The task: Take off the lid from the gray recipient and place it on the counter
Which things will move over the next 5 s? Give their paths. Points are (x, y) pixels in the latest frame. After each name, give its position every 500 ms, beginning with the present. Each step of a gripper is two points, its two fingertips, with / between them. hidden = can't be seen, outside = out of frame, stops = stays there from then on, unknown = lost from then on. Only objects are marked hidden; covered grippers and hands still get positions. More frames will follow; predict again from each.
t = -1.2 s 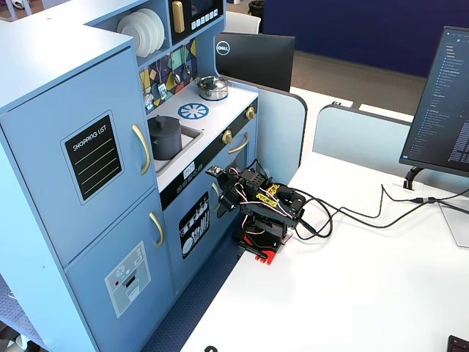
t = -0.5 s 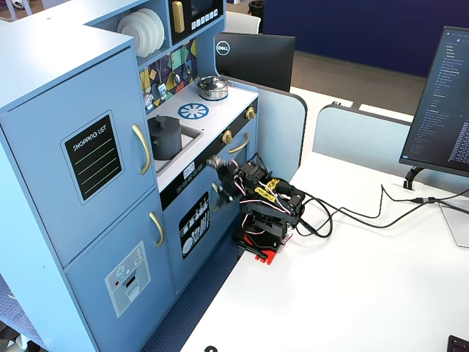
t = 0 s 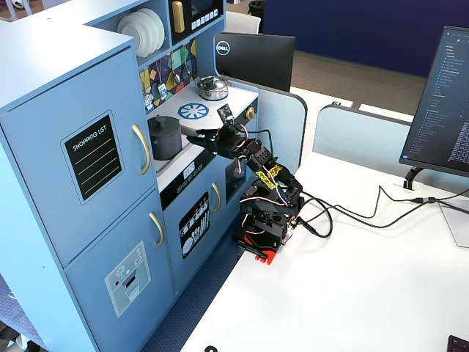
gray pot lid: (163, 125) (163, 125) (163, 125) (163, 125) (163, 125) (169, 113) (196, 105) (210, 111) (208, 118) (204, 121) (203, 121)
black robot gripper: (187, 138)/(196, 131) (171, 126)/(184, 117) (163, 129)/(173, 118) (155, 131)/(163, 120) (154, 128)/(157, 122) (162, 112)/(164, 109) (191, 102)/(193, 100) (204, 107)/(207, 106) (202, 115)/(204, 113) (197, 118)/(205, 115) (199, 130)/(212, 125)

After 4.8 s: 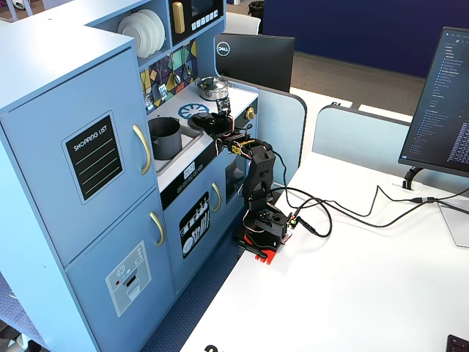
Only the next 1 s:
black robot gripper: (193, 119)/(210, 114) (209, 147)/(215, 141) (215, 191)/(215, 187)

